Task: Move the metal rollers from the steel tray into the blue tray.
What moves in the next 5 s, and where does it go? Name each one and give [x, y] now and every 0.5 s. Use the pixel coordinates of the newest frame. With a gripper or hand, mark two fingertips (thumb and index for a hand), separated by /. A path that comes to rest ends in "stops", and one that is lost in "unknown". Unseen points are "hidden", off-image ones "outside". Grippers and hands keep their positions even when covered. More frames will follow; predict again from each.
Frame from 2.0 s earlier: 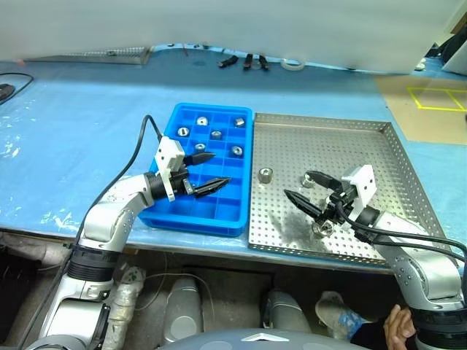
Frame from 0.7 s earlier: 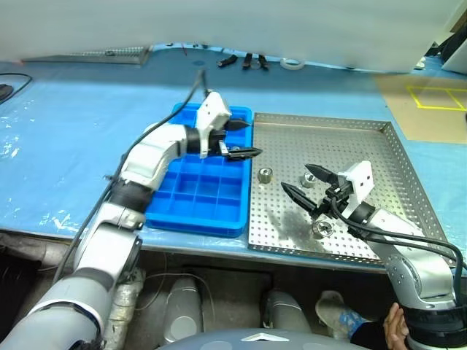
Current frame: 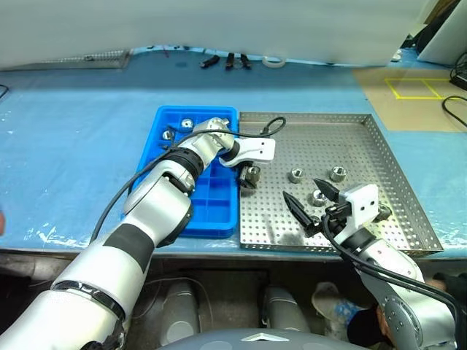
metal roller: [252, 174] [249, 173] [247, 173] [247, 170] [256, 155] [208, 151] [181, 150] [191, 153] [189, 160] [191, 160] hidden
metal roller: [312, 223] [308, 221] [306, 221] [306, 221] [309, 223] [326, 232] [339, 239] [340, 239] [338, 238] [332, 234] [319, 226]
metal roller: [382, 212] hidden [375, 206] [375, 206] [379, 209] hidden hidden [419, 240] [417, 238] [416, 238] hidden
left gripper: [253, 165]/[254, 187] [250, 165]/[248, 184] [247, 166]/[244, 182] [248, 163]/[243, 179] [259, 148]/[258, 162] [208, 145]/[213, 158] [175, 146]/[187, 155] [186, 148]/[201, 154] [190, 139]/[212, 144] [231, 126]/[250, 141] [281, 147]/[290, 176]
right gripper: [283, 192]/[314, 179] [289, 196]/[321, 185] [292, 201]/[325, 190] [290, 198]/[323, 188] [275, 167]/[306, 149] [245, 171]/[265, 145] [228, 174]/[243, 146] [229, 176]/[244, 150] [233, 174]/[250, 149] [255, 164]/[279, 140] [289, 158]/[322, 140]
hand on the left: [385, 312]/[379, 306] outside outside outside [386, 305]/[381, 299] outside outside outside outside outside [401, 302]/[394, 295]

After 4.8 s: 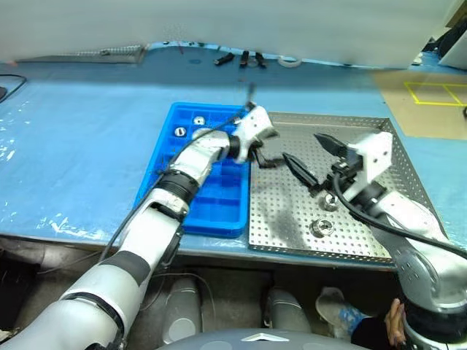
metal roller: hidden hidden [151, 174] [151, 174] [151, 174] [145, 176] [141, 178] [137, 179] [155, 173] [173, 166] [187, 161]
metal roller: [323, 228] [313, 222] [304, 217] [304, 217] [304, 217] [299, 215] [298, 209] [298, 194] [251, 188] [204, 183] [166, 179]
metal roller: [330, 202] [320, 197] [309, 192] [309, 192] [309, 192] [304, 190] hidden hidden hidden hidden hidden
metal roller: [309, 178] [298, 174] [287, 170] [287, 170] [287, 170] [281, 169] [277, 168] [274, 167] hidden hidden hidden
metal roller: hidden hidden [369, 200] hidden hidden [361, 197] [357, 194] [354, 192] [376, 207] [397, 221] [414, 233]
left gripper: [277, 134]/[287, 161] [285, 167]/[293, 197] [293, 199]/[299, 233] [295, 197]/[300, 231] [299, 199]/[305, 233] [297, 200]/[302, 230] [299, 198]/[304, 222] [303, 188]/[309, 206] [255, 182]/[264, 197] [206, 176]/[219, 188] [167, 171]/[182, 182]
right gripper: [282, 153]/[314, 133] [298, 165]/[334, 149] [313, 176]/[354, 165] [310, 175]/[350, 162] [307, 179]/[347, 168] [310, 184]/[351, 174] [307, 181]/[347, 169] [299, 172]/[339, 157] [272, 173]/[302, 153] [244, 175]/[265, 149] [222, 176]/[236, 147]
hand on the left: [403, 306]/[396, 300] [398, 295]/[390, 288] [393, 284]/[384, 277] [393, 284]/[384, 277] [392, 284]/[384, 277] [385, 286]/[377, 281] [382, 282]/[373, 277] [380, 277]/[372, 271] outside outside outside

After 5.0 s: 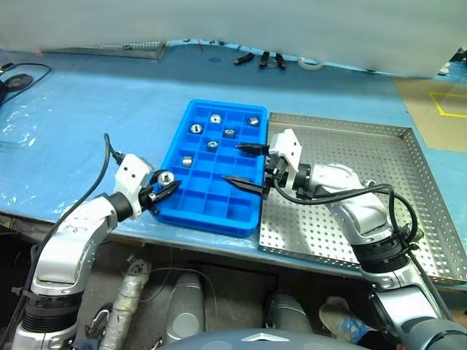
metal roller: [187, 161] [187, 161] hidden hidden [127, 184] [106, 197] [109, 197] stops
metal roller: [166, 179] [166, 193] [162, 204] [139, 219] [116, 235] [98, 252] [101, 253] [103, 254] [103, 254] [103, 254] hidden
metal roller: hidden hidden [335, 207] [312, 194] [289, 183] hidden hidden [288, 173] [270, 163] [223, 151] [223, 152]
metal roller: [414, 233] [414, 233] [407, 228] [376, 206] [344, 185] [320, 174] [323, 174] [326, 175] [327, 174] [329, 174] [332, 177]
left gripper: [167, 171]/[182, 182] [180, 151]/[197, 166] [213, 131]/[230, 149] [262, 149]/[275, 173] [298, 164]/[309, 193] [286, 162]/[299, 187] [286, 159]/[299, 184] [285, 157]/[298, 183] [285, 157]/[297, 183] [282, 156]/[295, 180] [250, 138]/[272, 150]
right gripper: [222, 176]/[236, 147] [229, 166]/[246, 137] [249, 154]/[274, 131] [293, 167]/[330, 152] [331, 179]/[378, 171] [336, 182]/[385, 175] [327, 178]/[373, 167] [321, 175]/[366, 162] [319, 174]/[364, 161] [318, 172]/[361, 159] [312, 171]/[354, 158]
hand on the right: outside outside outside outside [297, 155]/[273, 144] [281, 146]/[264, 143] [287, 165]/[273, 162] [298, 176]/[284, 171] [277, 167]/[259, 159] [244, 142]/[218, 131] [314, 223]/[296, 215]
hand on the left: outside outside outside outside [359, 289]/[354, 295] [341, 268]/[337, 273] [343, 268]/[339, 273] [344, 268]/[340, 273] [345, 269]/[340, 274] [344, 270]/[340, 275] [339, 263]/[334, 269]

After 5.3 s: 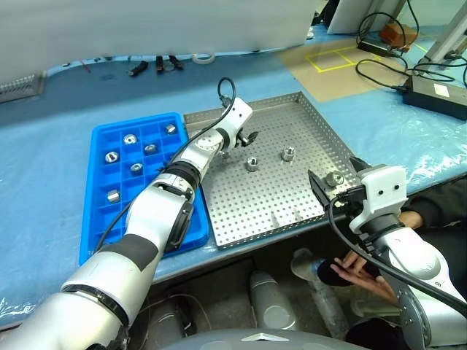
metal roller: [113, 195] [117, 194] [117, 194] hidden hidden hidden [185, 162] hidden [181, 161] hidden hidden
metal roller: hidden hidden [109, 246] hidden hidden hidden [166, 207] [162, 204] stops
metal roller: [224, 153] hidden hidden hidden hidden hidden [175, 171] [185, 171] [184, 179] [191, 185] [188, 186]
metal roller: [252, 164] [255, 165] [255, 165] [261, 166] [268, 167] [276, 168] hidden hidden hidden hidden hidden
left gripper: [231, 128]/[258, 132] [226, 138]/[249, 142] [225, 147]/[242, 152] [228, 142]/[240, 149] [231, 136]/[239, 144] [233, 129]/[239, 140] [190, 155]/[197, 168] [198, 155]/[207, 167] [199, 164]/[207, 174] [203, 150]/[219, 171] [229, 131]/[244, 154]
right gripper: [308, 170]/[350, 157] [308, 172]/[350, 159] [306, 174]/[349, 162] [299, 166]/[339, 151] [288, 155]/[326, 138] [278, 144]/[312, 124] [231, 144]/[253, 115] [229, 153]/[250, 125] [233, 152]/[258, 126] [247, 152]/[272, 128] [274, 157]/[301, 139]
hand on the right: [355, 271]/[343, 265] [353, 281]/[336, 252] outside outside outside [423, 203]/[398, 187] outside outside outside outside outside
hand on the left: [336, 259]/[331, 266] [338, 246]/[331, 254] outside outside outside [382, 287]/[378, 283] outside outside outside outside outside

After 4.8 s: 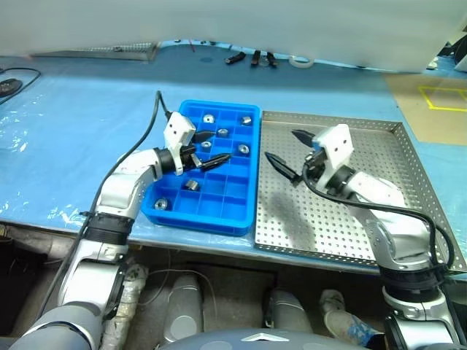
metal roller: [161, 204] hidden hidden hidden [151, 210] [155, 207] [163, 203] [162, 203] hidden hidden hidden
metal roller: [192, 185] [181, 188] [181, 188] [181, 188] [182, 188] [186, 187] [194, 184] [192, 184] [184, 186] [179, 188] [178, 188]
metal roller: hidden [304, 175] [303, 174] [302, 173] [288, 158] [244, 139] [223, 153] [220, 166] hidden hidden hidden
metal roller: hidden hidden hidden hidden hidden hidden [371, 214] [368, 212] [356, 207] [353, 201] [352, 197]
left gripper: [215, 133]/[231, 155] [249, 128]/[264, 152] [243, 135]/[257, 160] [238, 142]/[249, 167] [218, 149]/[229, 175] [174, 151]/[191, 175] [168, 161]/[189, 184] [185, 155]/[204, 180] [231, 151]/[243, 178] [251, 151]/[260, 180] [248, 154]/[257, 182]
right gripper: [265, 152]/[291, 131] [287, 164]/[317, 151] [287, 166]/[313, 156] [286, 169]/[309, 162] [271, 157]/[290, 150] [228, 144]/[240, 129] [211, 156]/[225, 142] [228, 163]/[246, 145] [300, 177]/[322, 161] [340, 196]/[365, 183] [342, 201]/[365, 191]

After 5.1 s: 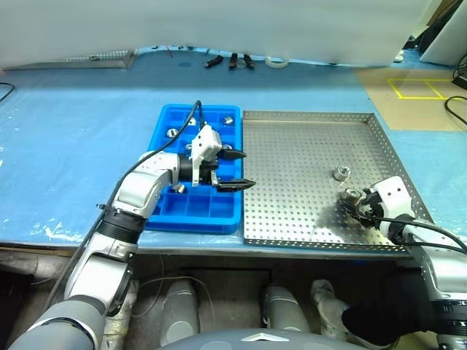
metal roller: hidden [149, 210] [153, 209] [165, 201] [168, 200] [167, 199] [166, 198] hidden hidden hidden hidden
metal roller: [178, 188] [178, 188] [183, 188] [197, 183] [199, 182] [199, 182] [198, 181] hidden hidden hidden hidden
metal roller: hidden hidden [212, 166] [227, 164] [230, 164] [229, 164] [228, 163] hidden hidden hidden hidden
metal roller: [352, 196] [344, 194] [271, 154] [240, 176] [232, 188] [225, 196] [215, 201] [210, 204] [204, 208] [201, 209] [196, 209]
left gripper: [247, 155]/[256, 183] [244, 156]/[253, 184] [209, 166]/[219, 193] [183, 183]/[198, 211] [177, 186]/[193, 214] [178, 186]/[194, 213] [181, 186]/[196, 214] [213, 172]/[226, 200] [244, 158]/[257, 187] [248, 158]/[260, 186] [249, 157]/[261, 185]
right gripper: [341, 200]/[363, 190] [333, 197]/[352, 189] [260, 163]/[271, 147] [236, 186]/[242, 169] [229, 198]/[235, 182] [222, 204]/[226, 186] [212, 208]/[215, 186] [262, 176]/[278, 161] [311, 144]/[341, 136] [324, 161]/[346, 156] [337, 162]/[352, 160]
hand on the left: outside outside outside outside outside outside outside outside [380, 332]/[375, 326] [378, 320]/[374, 314] [374, 302]/[371, 296]

